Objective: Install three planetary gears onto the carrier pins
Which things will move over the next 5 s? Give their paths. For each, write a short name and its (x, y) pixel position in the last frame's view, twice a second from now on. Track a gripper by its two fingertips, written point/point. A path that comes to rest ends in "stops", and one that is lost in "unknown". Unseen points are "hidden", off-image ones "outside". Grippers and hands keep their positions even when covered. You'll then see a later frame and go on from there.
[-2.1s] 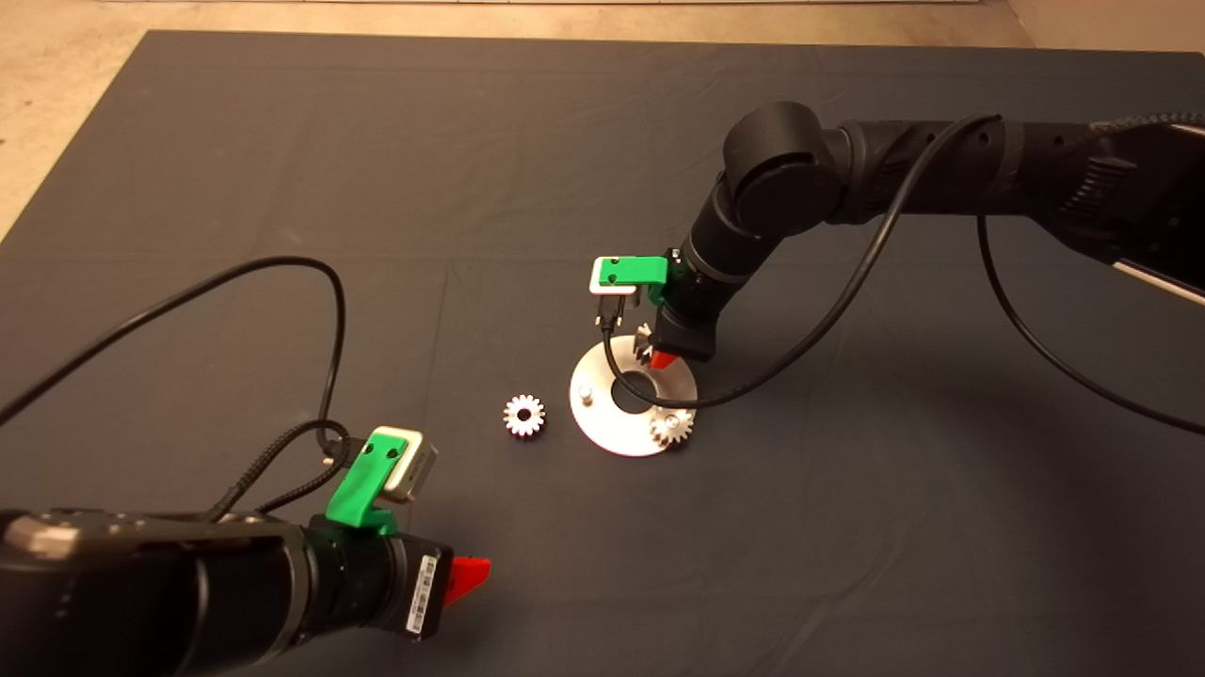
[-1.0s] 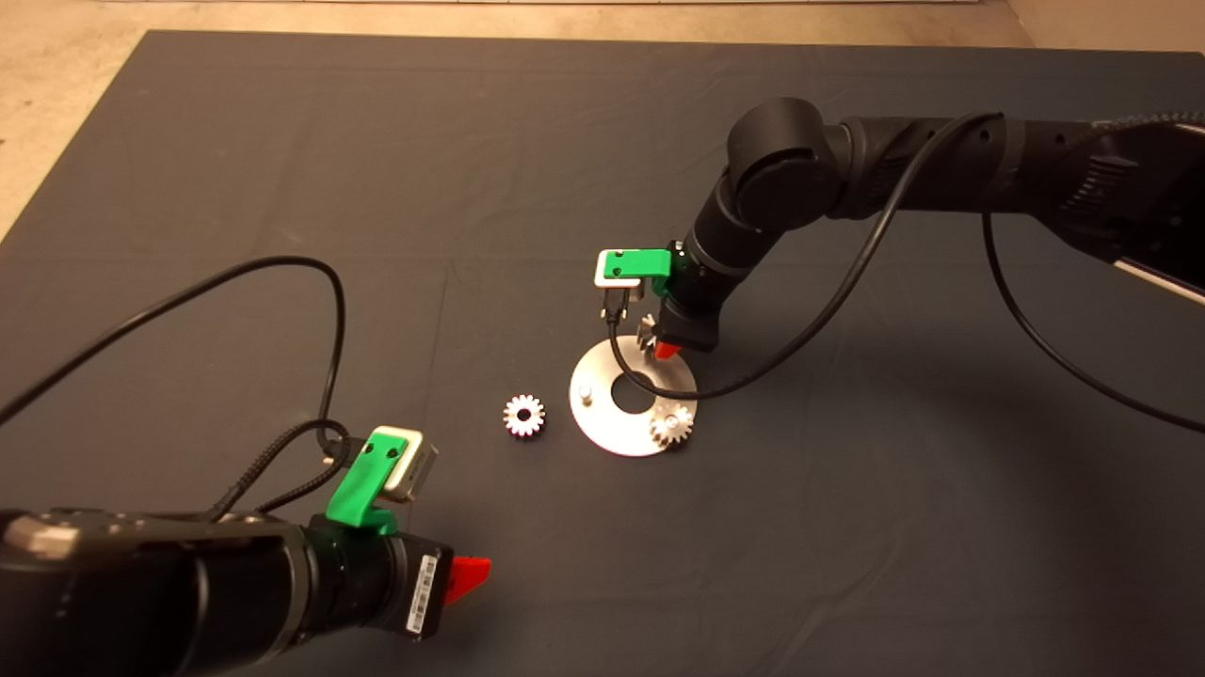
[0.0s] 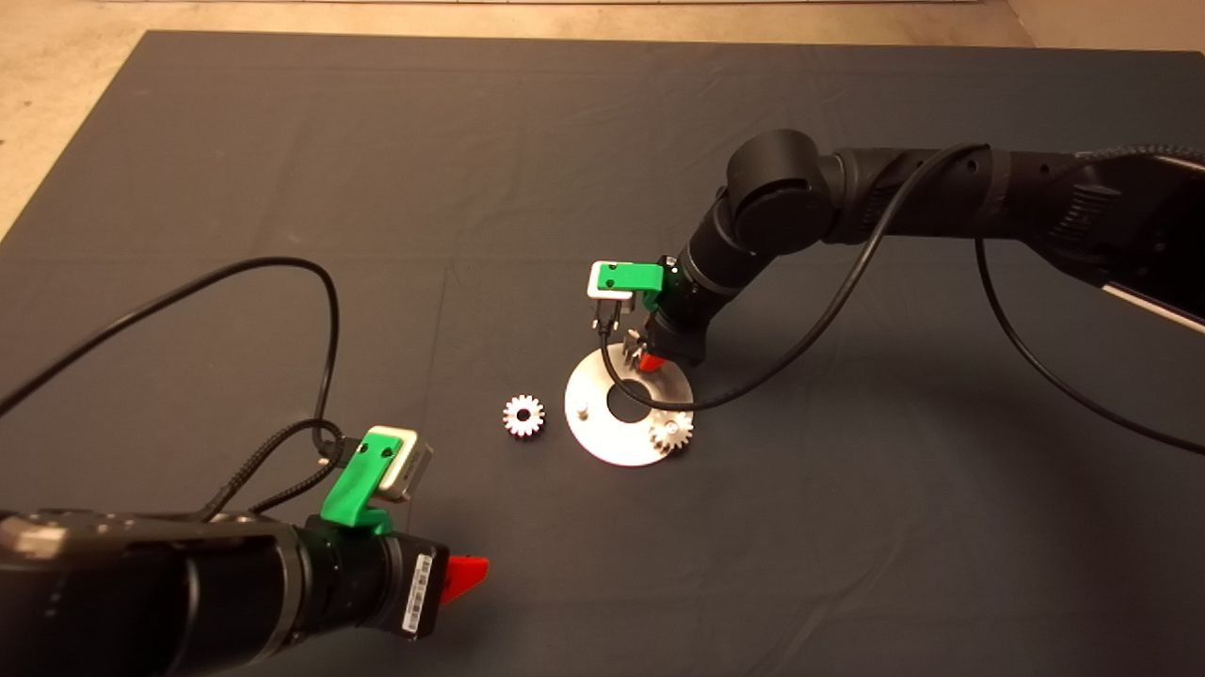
robot's left gripper: (416, 555)/(474, 568) (422, 554)/(480, 568) (423, 554)/(481, 568) (423, 554)/(481, 568) (423, 554)/(482, 568) (415, 572)/(473, 594) (421, 562)/(478, 595) (439, 544)/(490, 585) (443, 462)/(482, 504) (447, 435)/(485, 477) (448, 429)/(487, 469)
robot's right gripper: (644, 362)/(647, 337) (643, 363)/(646, 338) (644, 364)/(647, 336) (646, 366)/(650, 330) (667, 356)/(671, 321) (782, 388)/(784, 355) (939, 524)/(938, 476) (1001, 659)/(1003, 595) (990, 662)/(993, 599) (941, 658)/(943, 595) (936, 648)/(939, 585)

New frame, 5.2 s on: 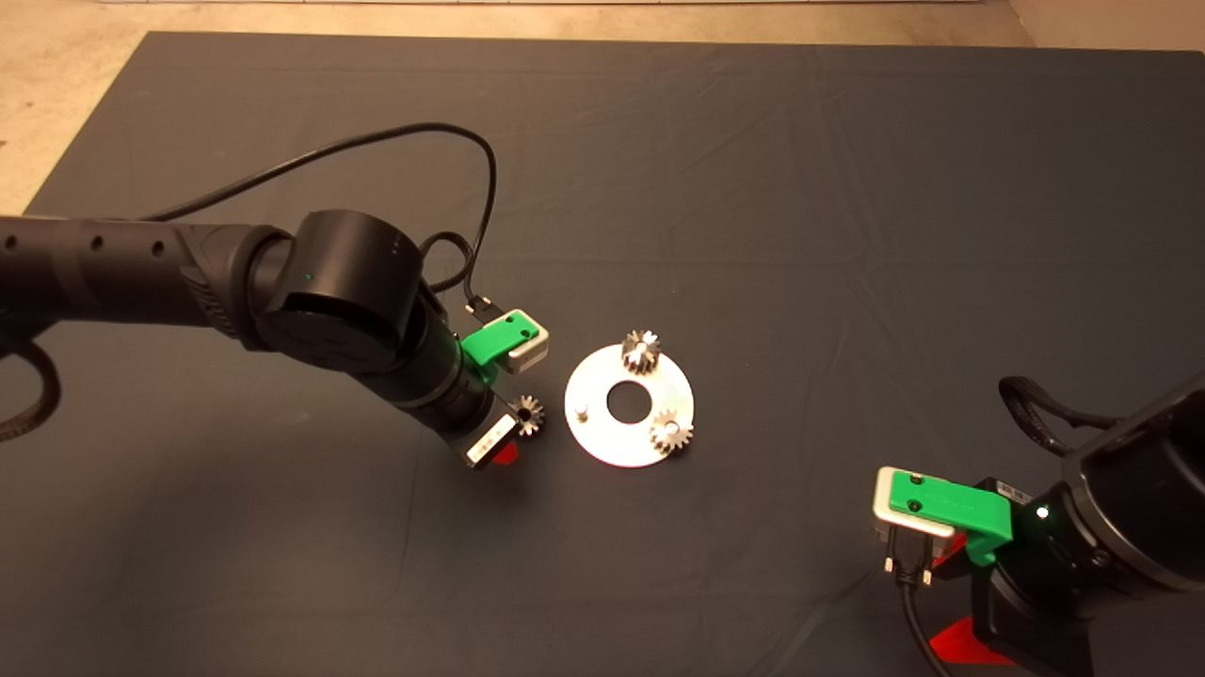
robot's left gripper: (466, 417)/(505, 454) (505, 432)/(544, 467) (505, 424)/(544, 457) (507, 413)/(545, 448) (507, 386)/(544, 419) (512, 365)/(550, 399) (518, 378)/(558, 413) (518, 382)/(557, 417) (523, 410)/(562, 445) (519, 400)/(557, 434) (518, 397)/(556, 430)
robot's right gripper: (936, 645)/(939, 583) (950, 647)/(953, 584) (957, 645)/(961, 583) (957, 645)/(961, 583) (957, 646)/(961, 584) (958, 648)/(962, 585) (953, 634)/(958, 573) (954, 628)/(960, 568) (956, 617)/(963, 558) stops

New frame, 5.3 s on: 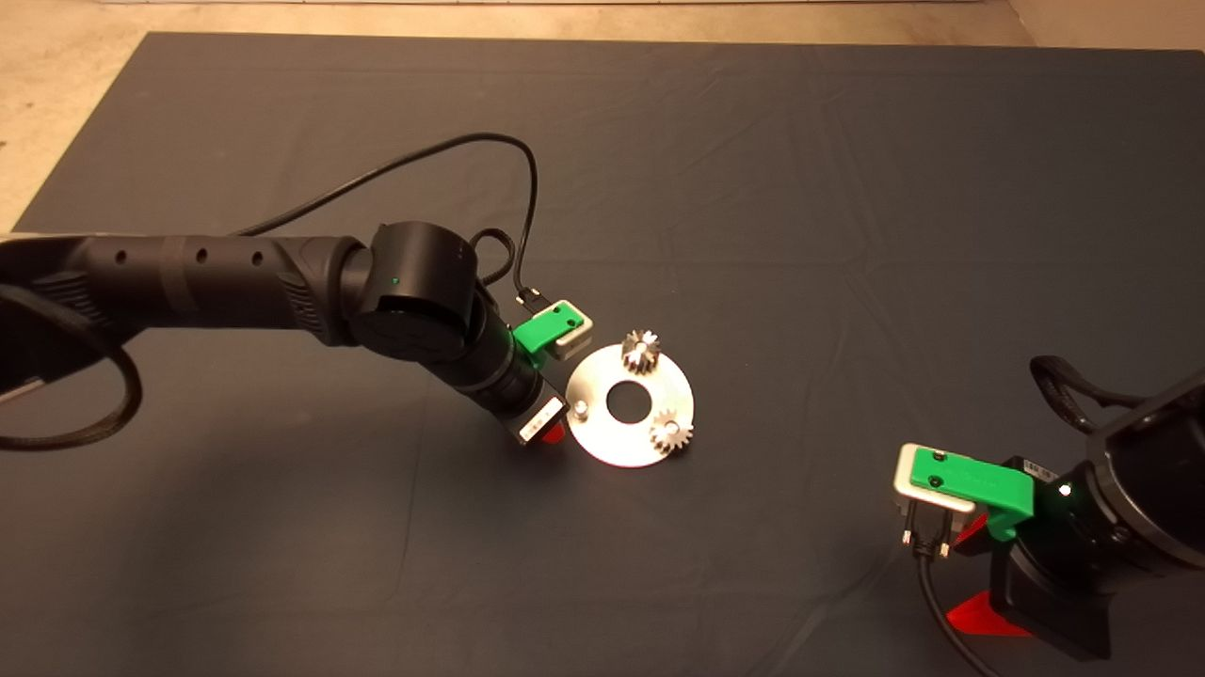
robot's left gripper: (518, 396)/(555, 431) (515, 389)/(550, 424) (506, 389)/(542, 423) (494, 395)/(530, 430) (506, 394)/(542, 429) (509, 401)/(544, 435) (511, 405)/(544, 438) (516, 402)/(542, 429) stops
robot's right gripper: (956, 617)/(962, 558) (956, 617)/(962, 559) (956, 617)/(962, 559) (956, 617)/(962, 558) (957, 617)/(964, 558) (960, 615)/(968, 557) (960, 615)/(968, 557) (960, 615)/(968, 557) (964, 606)/(973, 549) (965, 604)/(974, 547) (967, 590)/(977, 533)

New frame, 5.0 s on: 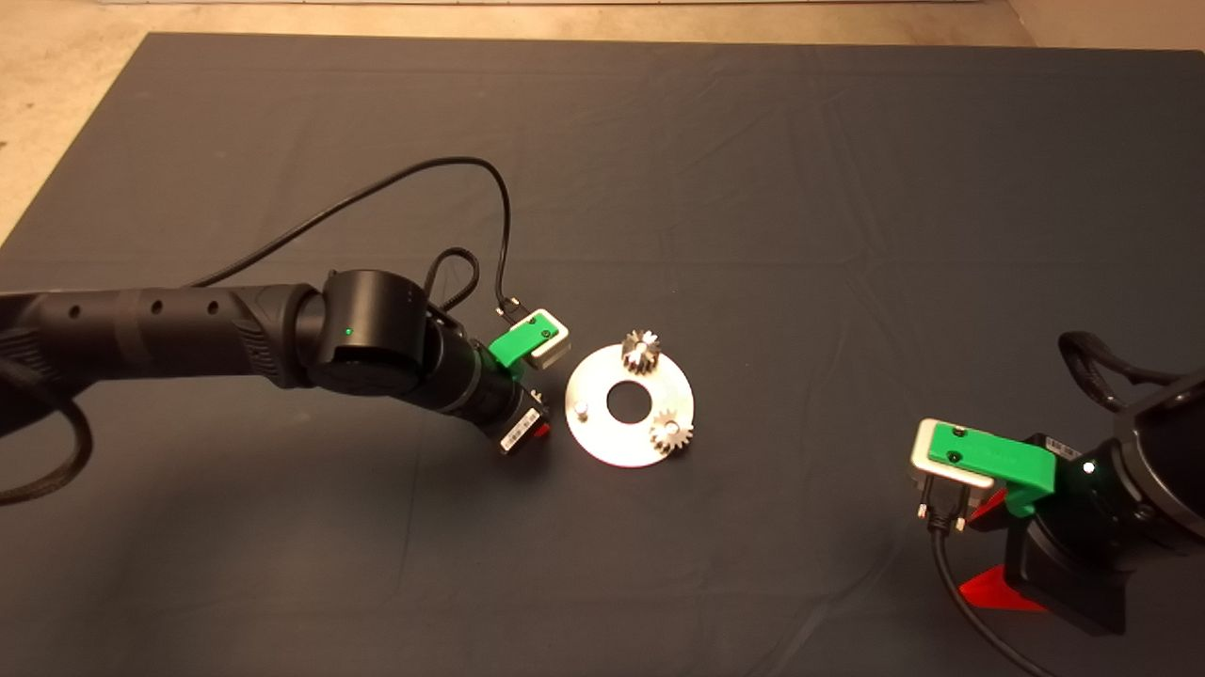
small silver gear: (525, 412) (527, 412) (522, 429) hidden hidden hidden hidden hidden (582, 391) (585, 394) (589, 401)
robot's left gripper: (519, 405)/(539, 425) (522, 408)/(539, 426) (516, 427)/(530, 443) (493, 411)/(507, 427) (490, 377)/(504, 393) (528, 384)/(542, 401) (549, 388)/(564, 404) (562, 389)/(578, 404) (575, 389)/(592, 404) (576, 387)/(592, 401) (580, 398)/(596, 412)

